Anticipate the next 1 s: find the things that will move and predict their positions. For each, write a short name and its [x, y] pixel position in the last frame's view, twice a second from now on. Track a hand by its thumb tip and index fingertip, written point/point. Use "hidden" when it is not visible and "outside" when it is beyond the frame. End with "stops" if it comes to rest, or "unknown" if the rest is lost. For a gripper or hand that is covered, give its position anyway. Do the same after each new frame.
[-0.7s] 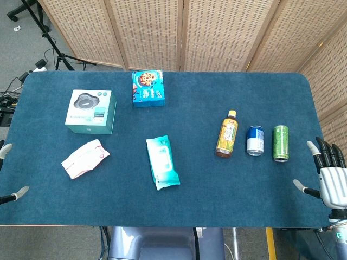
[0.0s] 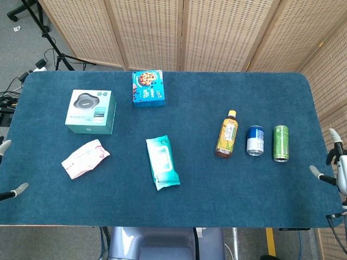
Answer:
left robot hand: [27, 184]/[10, 141] [31, 182]/[16, 138] [33, 181]/[18, 139]
right robot hand: [311, 167]/[331, 129] [309, 161]/[306, 136] [300, 164]/[292, 145]

